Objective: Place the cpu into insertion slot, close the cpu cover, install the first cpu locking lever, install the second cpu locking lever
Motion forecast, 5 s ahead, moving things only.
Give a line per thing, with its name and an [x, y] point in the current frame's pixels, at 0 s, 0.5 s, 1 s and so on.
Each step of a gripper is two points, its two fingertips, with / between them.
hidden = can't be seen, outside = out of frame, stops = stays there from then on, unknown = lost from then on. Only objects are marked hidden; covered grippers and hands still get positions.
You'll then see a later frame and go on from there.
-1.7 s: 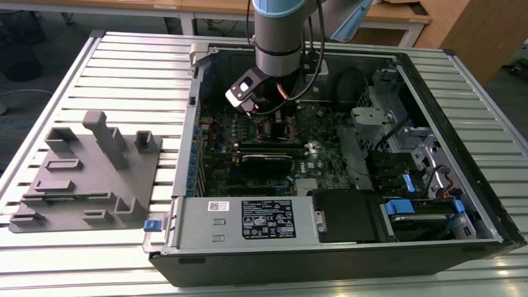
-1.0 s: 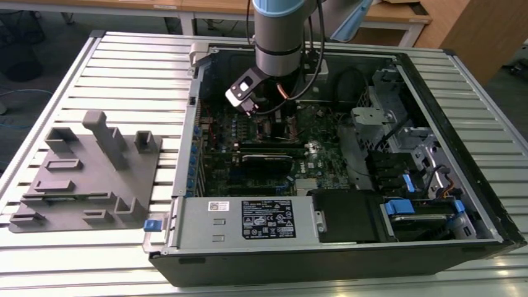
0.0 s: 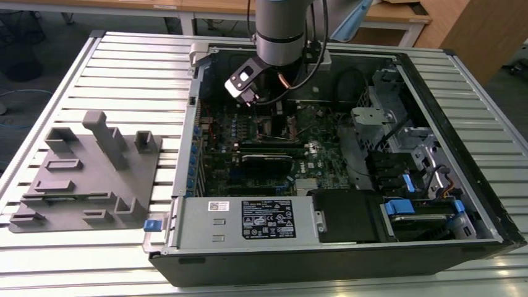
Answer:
gripper: [278, 138]/[276, 119] [279, 135]/[277, 116] [279, 135]/[277, 116] [279, 135]/[277, 116] [279, 135]/[277, 116] [278, 133]/[277, 120] [278, 130]/[277, 124] stops

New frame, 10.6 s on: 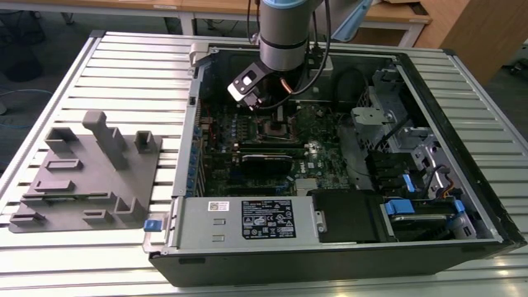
gripper: [277, 133]/[277, 133] [277, 133]/[277, 133] [277, 133]/[277, 133] [278, 132]/[278, 132] [278, 129]/[278, 129] [279, 125]/[279, 125] [279, 122]/[279, 122] stops

